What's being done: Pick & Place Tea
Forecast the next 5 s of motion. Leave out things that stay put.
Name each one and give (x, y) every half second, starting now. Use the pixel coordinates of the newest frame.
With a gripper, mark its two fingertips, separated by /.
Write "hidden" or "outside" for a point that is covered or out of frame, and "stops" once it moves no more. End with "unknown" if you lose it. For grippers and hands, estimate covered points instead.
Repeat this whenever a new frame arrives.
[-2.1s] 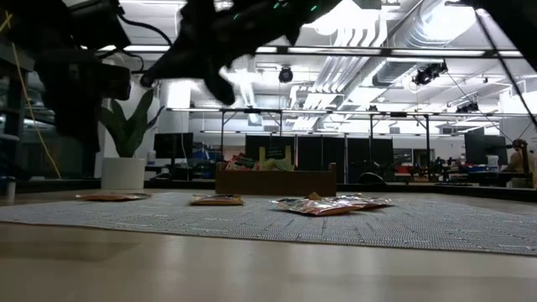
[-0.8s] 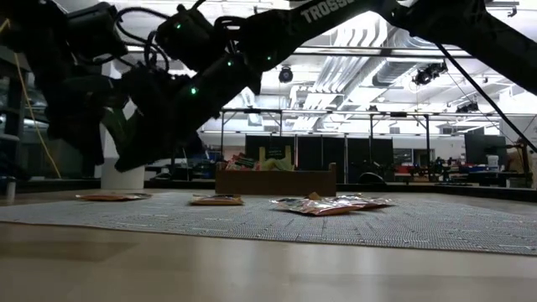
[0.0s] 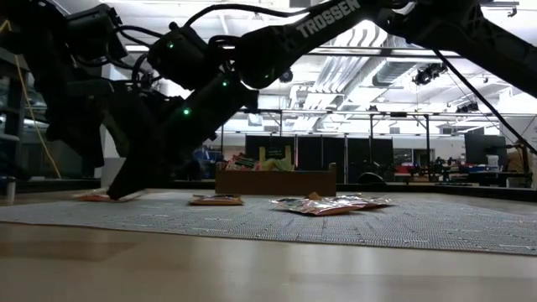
orange tea packet: (111, 195) (107, 192) (105, 191) (104, 191) (102, 192) (102, 193) (107, 192) (142, 162) (201, 81) (243, 41) (269, 23)
robot's left gripper: (101, 166)/(101, 166) (103, 161)/(103, 160) (88, 183)/(99, 168) (107, 185)/(121, 166) (105, 194)/(112, 186) (110, 192)/(110, 192) (115, 189)/(115, 189) (143, 152)/(143, 152) (203, 57)/(203, 57) (235, 34)/(235, 34) (262, 11)/(262, 11)
robot's right gripper: (111, 196)/(111, 196) (124, 219)/(124, 219) (120, 217)/(120, 217) (120, 217)/(120, 217) (116, 215)/(116, 215) (115, 211)/(115, 211) (138, 182)/(138, 182) (188, 62)/(189, 62) (261, 4)/(261, 5) outside outside

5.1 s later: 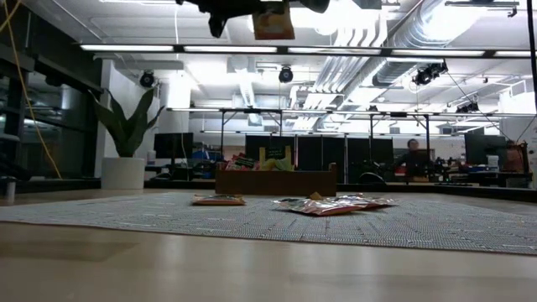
orange tea packet: (274, 19) (274, 19) (272, 21) (271, 23) (270, 24) (271, 26) (284, 34) (298, 41) (304, 57) (305, 90) (302, 128)
robot's left gripper: (265, 8)/(265, 8) (265, 7)/(265, 7) (265, 6)/(265, 6) (263, 10)/(263, 10) (263, 10)/(263, 10) (263, 15)/(263, 10) (251, 23)/(253, 1) (212, 28)/(212, 6) (186, 40)/(187, 16) (182, 34)/(182, 8) (183, 53)/(185, 26)
robot's right gripper: outside outside/(285, 8) (277, 4)/(278, 24) outside/(277, 13) (277, 3)/(277, 3) (276, 5)/(276, 5) (290, 20)/(290, 20) (304, 22)/(304, 22) (306, 39)/(306, 39) (308, 82)/(308, 82) (310, 117)/(310, 117)

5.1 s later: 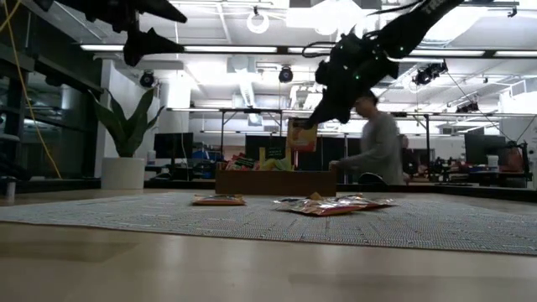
orange tea packet: (302, 135) (309, 155) (311, 165) (313, 169) (314, 176) stops
robot's left gripper: (185, 49)/(187, 21) (186, 42)/(188, 10) (189, 34)/(191, 2) (189, 34)/(191, 1) (189, 33)/(190, 0) (181, 50)/(184, 18) (179, 84)/(181, 66) (188, 127)/(188, 127) (201, 167)/(201, 167) (206, 183)/(206, 183) (211, 204)/(211, 204)
robot's right gripper: (308, 122)/(308, 122) (312, 144)/(312, 144) (316, 153)/(316, 153) (317, 153)/(317, 153) (318, 153)/(318, 156) (323, 122)/(324, 127) (312, 77)/(311, 87) (304, 69)/(303, 81) (278, 101)/(280, 113) (258, 136)/(262, 146) (251, 133)/(257, 142)

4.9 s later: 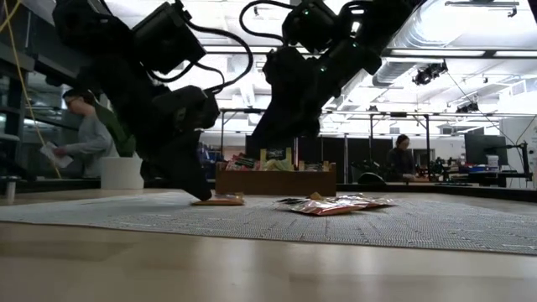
orange tea packet: (218, 200) (222, 200) (222, 200) (222, 200) (221, 198) (220, 197) (219, 196) (219, 193) (222, 182) (262, 132) (302, 81)
shiny orange tea packet: (318, 207) (320, 207) (320, 207) (320, 207) (322, 196) (323, 194) (324, 195) (321, 197) (305, 206) stops
robot's left gripper: (210, 199)/(210, 199) (205, 214)/(205, 214) (203, 216)/(203, 216) (202, 217)/(202, 217) (200, 218)/(200, 218) (199, 218)/(199, 218) (199, 218)/(199, 218) (191, 206)/(194, 199) (167, 175)/(173, 170) (172, 173)/(178, 167) (176, 170)/(183, 164)
robot's right gripper: (252, 133)/(257, 142) (250, 133)/(256, 145) (236, 161)/(246, 177) (234, 173)/(246, 190) (228, 177)/(238, 195) (225, 172)/(233, 188) (229, 181)/(229, 182) (230, 181)/(230, 181) (231, 159)/(231, 159) (262, 93)/(262, 93) (309, 66)/(309, 66)

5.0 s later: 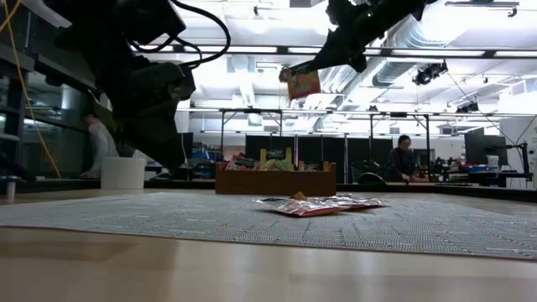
orange tea packet: (302, 81) (303, 107) (312, 134) (315, 155) (315, 171) stops
robot's left gripper: (176, 170)/(183, 164) (181, 167)/(188, 161) (183, 166)/(190, 159) (183, 166)/(191, 159) (183, 166)/(190, 159) (182, 166)/(190, 159) (183, 165)/(190, 157) (214, 155)/(219, 141) (244, 147)/(246, 135) (302, 148)/(302, 148) (309, 211)/(309, 211)
robot's right gripper: (309, 66)/(309, 66) (307, 86)/(307, 86) (324, 123)/(324, 123) (315, 149)/(315, 149) (321, 157)/(321, 157) (320, 151)/(322, 155) (329, 111)/(332, 119) (333, 98)/(333, 112) (332, 103)/(332, 114) (337, 151)/(334, 161) (342, 142)/(335, 155)

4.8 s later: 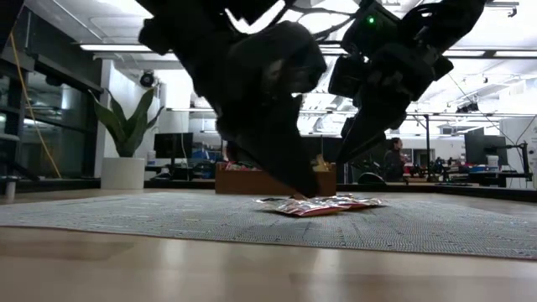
shiny orange tea packet: (301, 207) (296, 203) (296, 203) (296, 202) (296, 202) (296, 201) (295, 200) (293, 198) (290, 140) (311, 80) (311, 118)
robot's left gripper: (319, 191)/(319, 191) (297, 216)/(297, 216) (289, 230)/(289, 230) (288, 232)/(288, 232) (288, 232)/(288, 232) (288, 232)/(288, 232) (288, 233)/(288, 233) (268, 206)/(271, 205) (204, 144)/(208, 143) (202, 127)/(205, 121) (218, 105)/(217, 95)
robot's right gripper: (341, 148)/(336, 159) (341, 132)/(332, 146) (316, 156)/(313, 172) (300, 173)/(299, 189) (285, 165)/(284, 182) (290, 182)/(289, 197) (292, 186)/(292, 186) (291, 180)/(291, 180) (282, 129)/(282, 129) (321, 63)/(321, 63) (314, 106)/(314, 107)

